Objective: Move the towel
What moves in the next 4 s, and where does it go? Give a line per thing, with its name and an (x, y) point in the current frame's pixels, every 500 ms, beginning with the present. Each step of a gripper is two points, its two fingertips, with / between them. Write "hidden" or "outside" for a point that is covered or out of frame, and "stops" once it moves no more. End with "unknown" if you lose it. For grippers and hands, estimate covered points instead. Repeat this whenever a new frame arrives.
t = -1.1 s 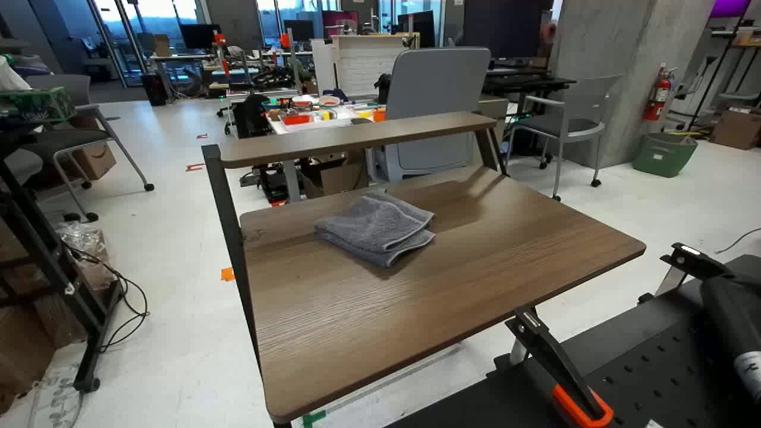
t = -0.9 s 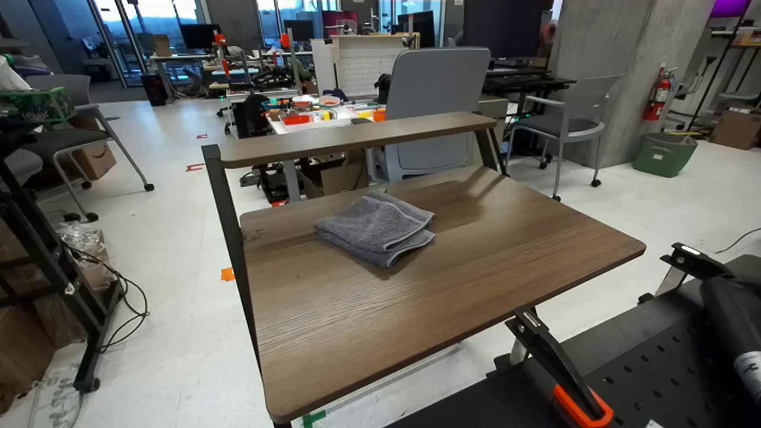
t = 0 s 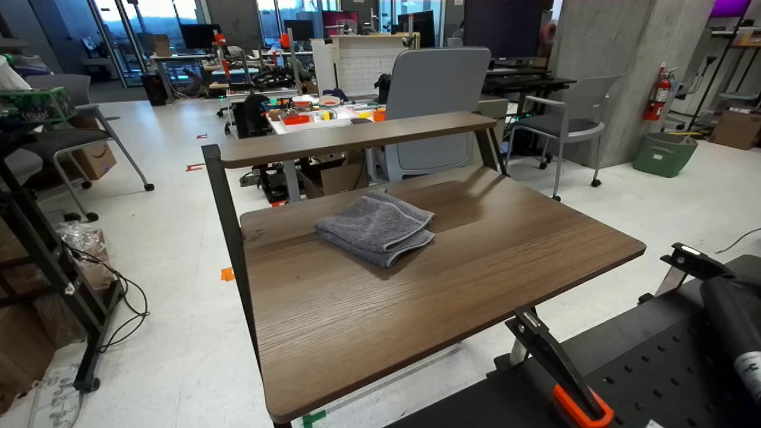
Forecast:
folded gray towel: (376, 228) (376, 228) (376, 228) (376, 228) (376, 228) (398, 222) (424, 215) (479, 213) (508, 215)
gripper: outside (464, 82)/(392, 81) (412, 167)/(353, 169) (410, 204)/(359, 207) (405, 222)/(358, 226) (410, 222)/(366, 226) (448, 214)/(405, 216) (504, 216)/(460, 218) (538, 212)/(490, 210)

